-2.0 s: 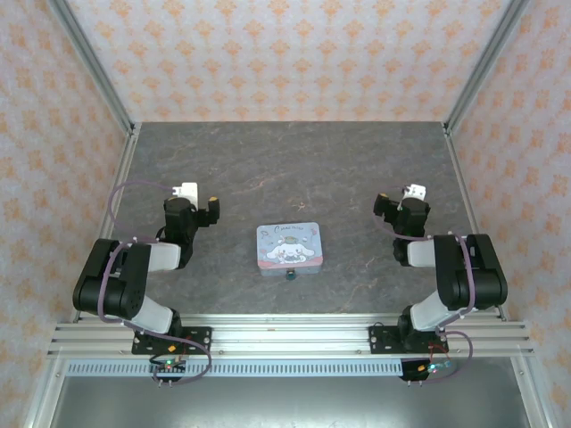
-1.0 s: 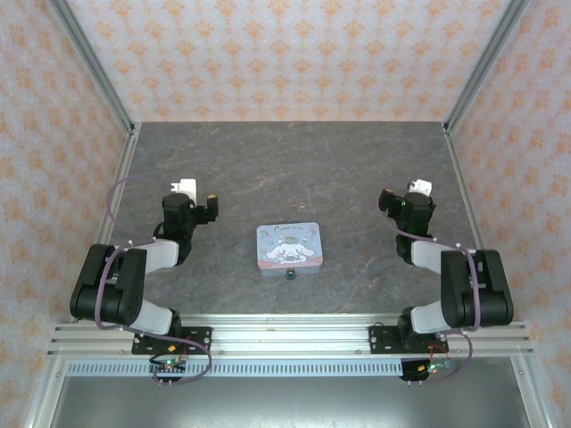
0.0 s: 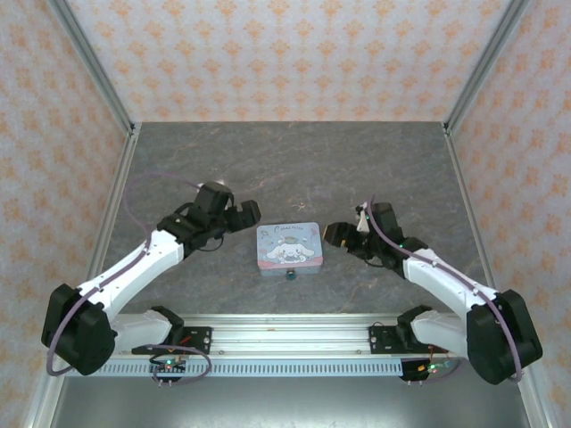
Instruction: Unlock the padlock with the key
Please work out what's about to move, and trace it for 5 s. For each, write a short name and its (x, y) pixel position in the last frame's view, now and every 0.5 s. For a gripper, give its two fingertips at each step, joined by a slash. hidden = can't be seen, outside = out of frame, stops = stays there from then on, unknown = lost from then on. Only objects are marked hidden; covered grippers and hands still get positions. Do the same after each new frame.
blue cartoon tin box: (289, 249) (279, 248) (243, 243) (246, 231) (250, 226) (253, 225) stops
small teal padlock: (291, 275) (283, 275) (246, 269) (251, 254) (254, 250) (257, 249) stops
robot's left gripper: (224, 220)/(253, 211) (232, 247)/(261, 236) (211, 255)/(241, 241) (212, 242)/(241, 229) (220, 236)/(248, 223) (222, 232)/(251, 220) stops
robot's right gripper: (327, 234)/(343, 242) (300, 250)/(309, 254) (265, 238)/(272, 241) (267, 208)/(282, 217) (292, 186)/(308, 185) (302, 207)/(313, 203) (299, 206)/(309, 202) (297, 205)/(308, 202) (296, 206)/(308, 202) (294, 207)/(308, 202) (294, 210)/(307, 205)

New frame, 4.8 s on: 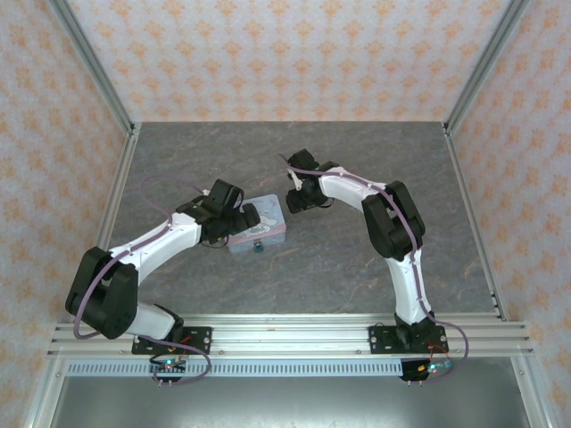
blue cartoon tin box: (255, 224) (255, 224) (259, 222) (276, 218) (287, 216) stops
small teal padlock: (259, 248) (259, 248) (262, 246) (277, 242) (289, 239) (292, 239) hidden hidden hidden (291, 239) (291, 239)
small metal keys on a ring: hidden hidden hidden (327, 251) hidden hidden hidden hidden (319, 238) (321, 226) (325, 208)
robot's left gripper: (224, 231)/(252, 218) (224, 231)/(252, 219) (224, 231)/(253, 218) (240, 225)/(268, 214) (258, 219)/(286, 210) (246, 221)/(274, 209) (268, 250)/(295, 239) (281, 248)/(305, 234) (284, 249)/(305, 233) (294, 240)/(303, 227) (302, 217)/(307, 206)
robot's right gripper: (294, 207)/(308, 203) (294, 210)/(304, 205) (306, 206)/(306, 206) (329, 233)/(329, 233) (334, 250)/(334, 250) (330, 253)/(330, 253) (325, 254)/(325, 254) (323, 248)/(323, 248) (324, 247)/(324, 247) (323, 225)/(323, 225) (332, 206)/(332, 206)

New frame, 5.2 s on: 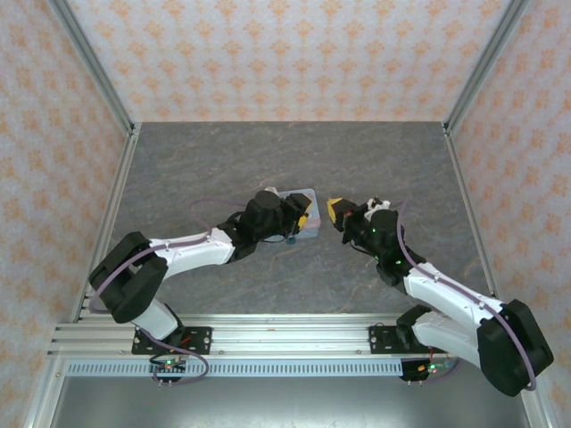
small metal keys on a ring: (327, 203) (319, 202) (320, 201) (320, 201) (320, 201) (317, 203) (310, 192) (307, 185) (306, 183) (308, 186) (310, 190)
robot's left gripper: (307, 213)/(311, 202) (318, 207)/(320, 195) (320, 203)/(322, 192) (320, 200)/(321, 195) (320, 197)/(320, 197) (313, 199)/(313, 199) (307, 189)/(307, 189) (302, 178)/(302, 178) (302, 180)/(302, 180) (303, 178)/(303, 178) (290, 184)/(300, 175)
robot's right gripper: (330, 202)/(330, 202) (324, 202)/(324, 202) (323, 202)/(323, 202) (323, 202)/(323, 202) (323, 203)/(323, 203) (344, 191)/(342, 203) (335, 193)/(334, 206) (315, 186)/(310, 204) (310, 175)/(304, 188) (311, 179)/(309, 182) (315, 183)/(315, 183)

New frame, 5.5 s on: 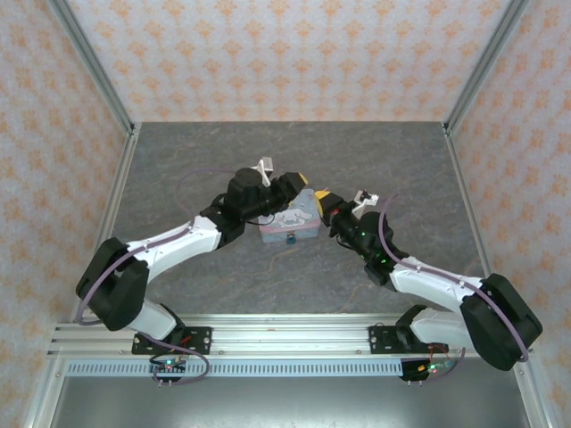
robot's left gripper: (300, 189)/(307, 181) (312, 192)/(315, 186) (309, 192)/(311, 190) (311, 192)/(312, 190) (308, 192)/(308, 192) (303, 181)/(303, 181) (312, 182)/(312, 182) (315, 182)/(315, 182) (317, 183)/(317, 183) stops
robot's right gripper: (318, 194)/(318, 194) (317, 193)/(317, 193) (319, 193)/(319, 193) (319, 193)/(319, 193) (333, 195)/(331, 209) (349, 200)/(355, 216) (326, 179)/(329, 188) (325, 178)/(326, 185) (323, 187)/(324, 192) stops

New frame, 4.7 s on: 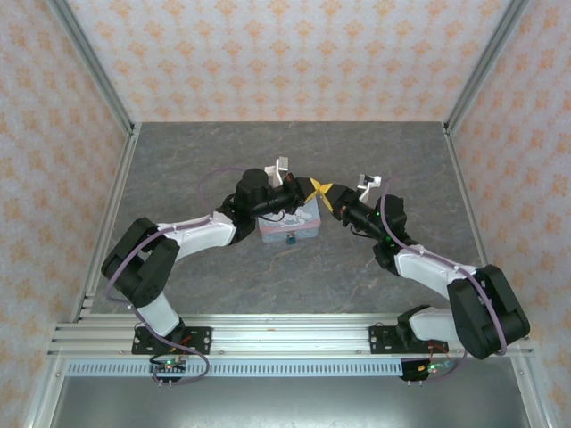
small metal keys on a ring: (319, 189) (319, 191) (320, 194) (320, 197) (320, 198) (319, 199) (314, 209) (307, 209) (301, 204) stops
robot's left gripper: (320, 186)/(320, 186) (319, 186)/(319, 186) (320, 186)/(320, 186) (313, 189)/(313, 189) (306, 191)/(311, 182) (279, 233)/(302, 231) (265, 251)/(287, 253) (272, 253)/(291, 257) (281, 244)/(298, 249) (284, 236)/(300, 241) (295, 231)/(310, 233)
robot's right gripper: (322, 188)/(322, 191) (322, 191)/(322, 193) (324, 193)/(324, 193) (325, 196)/(325, 196) (325, 197)/(325, 197) (327, 201)/(327, 201) (316, 209)/(316, 209) (306, 203)/(306, 203) stops

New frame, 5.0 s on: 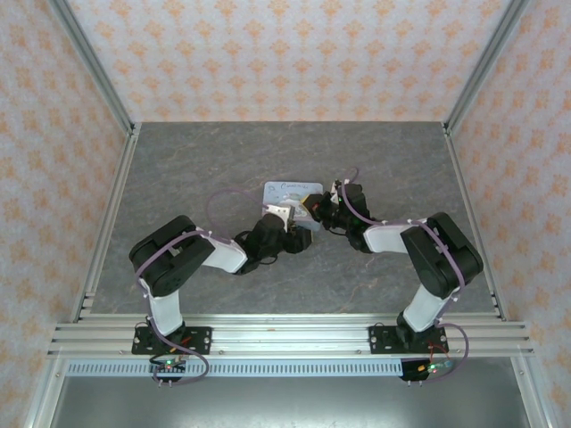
small metal keys on a ring: (299, 202) (299, 201) (299, 200) (298, 199) (298, 199) (298, 199) (298, 199) (298, 199) (302, 198) (309, 208) (315, 235)
robot's left gripper: (295, 231)/(310, 233) (297, 227)/(310, 225) (299, 225)/(311, 221) (304, 227)/(313, 221) (299, 229)/(307, 223) (297, 229)/(304, 223) (297, 228)/(304, 223) (296, 226)/(301, 223) stops
robot's right gripper: (302, 201)/(302, 201) (303, 200)/(303, 200) (303, 199)/(303, 199) (302, 198)/(302, 198) (302, 198)/(302, 198) (302, 198)/(302, 198) (302, 198)/(302, 198) (302, 197)/(302, 197) (303, 197)/(303, 197) (319, 216)/(319, 216) (325, 246)/(325, 246)

